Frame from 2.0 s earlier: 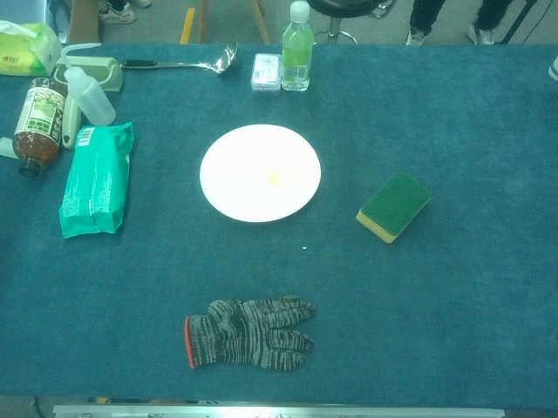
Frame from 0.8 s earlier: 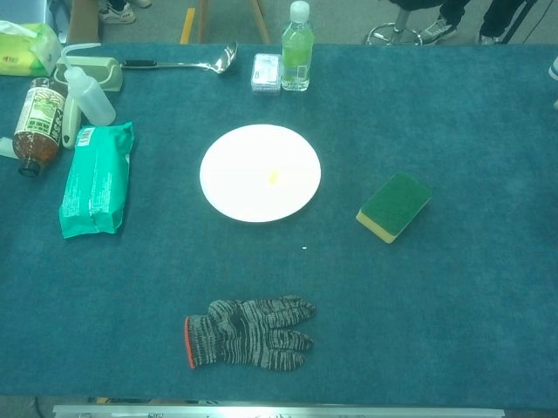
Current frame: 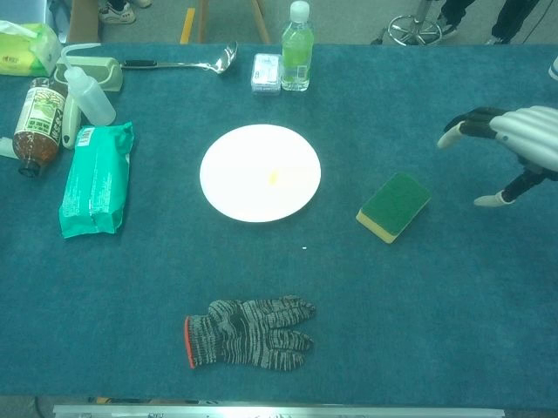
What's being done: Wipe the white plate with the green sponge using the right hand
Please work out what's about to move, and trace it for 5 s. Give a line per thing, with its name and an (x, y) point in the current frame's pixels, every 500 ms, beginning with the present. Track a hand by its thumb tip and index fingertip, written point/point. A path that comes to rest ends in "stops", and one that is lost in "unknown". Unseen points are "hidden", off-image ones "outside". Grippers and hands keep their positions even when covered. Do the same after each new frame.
green and yellow sponge: (394, 207) (394, 207) (394, 207) (394, 207) (394, 207) (392, 199) (382, 161) (351, 144) (320, 142) (295, 152) (277, 156)
robot hand: (476, 202)/(439, 145) (446, 206)/(406, 157) (432, 216)/(391, 169) (421, 216)/(382, 171) (415, 217)/(381, 175) (412, 208)/(386, 172) (403, 171)/(375, 133) (372, 152)/(344, 117) (341, 149)/(312, 116) (315, 159)/(289, 127) (297, 161)/(273, 131)

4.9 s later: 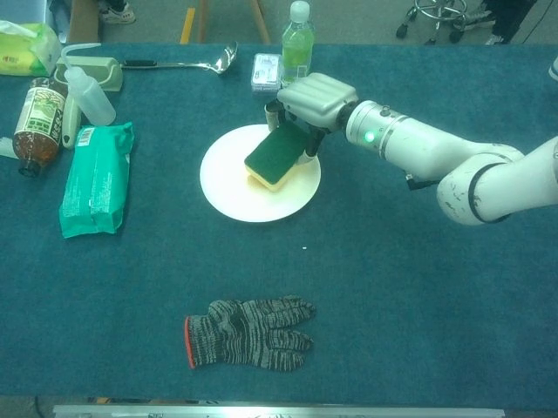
green and yellow sponge: (277, 156) (276, 158) (290, 145) (261, 152) (280, 152) (278, 146) (282, 148) (296, 141) (287, 146) (305, 146) (297, 143)
white plate: (261, 172) (261, 173) (261, 173) (261, 173) (272, 170) stops
robot hand: (297, 161)/(273, 131) (297, 159)/(272, 133) (310, 151)/(286, 119) (282, 158)/(258, 127) (300, 154)/(276, 128) (298, 150)/(275, 122) (302, 151)/(279, 124) (316, 145)/(293, 117) (307, 151)/(285, 121) (324, 151)/(301, 123) (316, 147)/(293, 118)

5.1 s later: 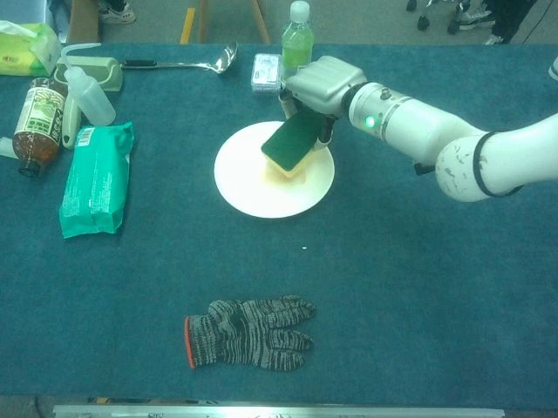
green and yellow sponge: (294, 142) (284, 148) (304, 134) (287, 149) (314, 141) (312, 133) (303, 144) (330, 131) (315, 136) (339, 145) (394, 155)
robot hand: (313, 146)/(290, 118) (304, 152)/(280, 124) (324, 141)/(301, 110) (307, 152)/(283, 125) (334, 145)/(311, 116) (332, 139)/(310, 109) (323, 148)/(300, 120) (349, 135)/(327, 106) (335, 142)/(313, 112) (359, 153)/(336, 120) (415, 165)/(391, 128)

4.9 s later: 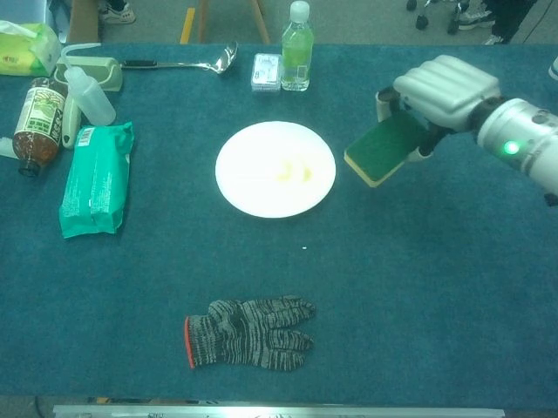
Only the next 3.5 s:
green and yellow sponge: (387, 148) (421, 183) (441, 209) (439, 215) stops
robot hand: (408, 158)/(384, 121) (441, 195)/(418, 157) (460, 222)/(430, 167) (482, 211)/(445, 122) (518, 185)/(491, 80) outside outside outside

